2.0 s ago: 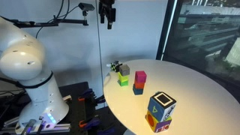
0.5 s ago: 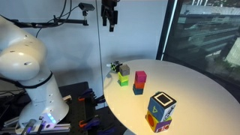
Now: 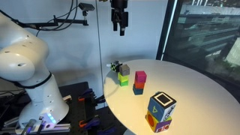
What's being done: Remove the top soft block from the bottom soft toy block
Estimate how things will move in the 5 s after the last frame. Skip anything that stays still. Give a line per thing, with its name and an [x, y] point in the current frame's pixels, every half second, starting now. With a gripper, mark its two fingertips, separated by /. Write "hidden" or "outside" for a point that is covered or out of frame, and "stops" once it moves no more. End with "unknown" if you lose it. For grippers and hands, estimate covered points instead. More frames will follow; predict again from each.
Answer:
gripper: [121, 36]/[115, 32] [136, 45]/[130, 39] [147, 58]/[141, 51] [157, 74]/[149, 65] [159, 86]/[151, 75] [160, 86]/[152, 75] [159, 90]/[151, 78] [163, 99]/[153, 85] [165, 106]/[154, 92] [168, 109]/[156, 95] [167, 107]/[160, 99]

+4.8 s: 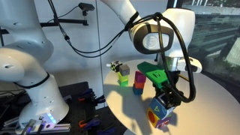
blue, black and white soft block: [163, 105] [165, 104] [165, 95] [165, 86] [164, 82] [165, 85] [165, 89] [163, 92] stops
gripper: [167, 109]/[157, 98] [166, 105]/[161, 99] [165, 94]/[162, 91] [164, 84]/[162, 82] [162, 79]/[161, 77] [165, 83]/[164, 82] [165, 87]/[163, 86] [167, 89]/[160, 84] [168, 87]/[159, 81] [167, 82]/[157, 76] [160, 76]/[151, 70]

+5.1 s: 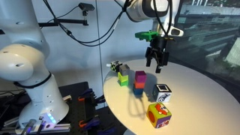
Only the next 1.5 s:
gripper: [157, 73]/[148, 67] [146, 65]/[137, 60] [139, 57]/[129, 52] [134, 50]/[124, 45]

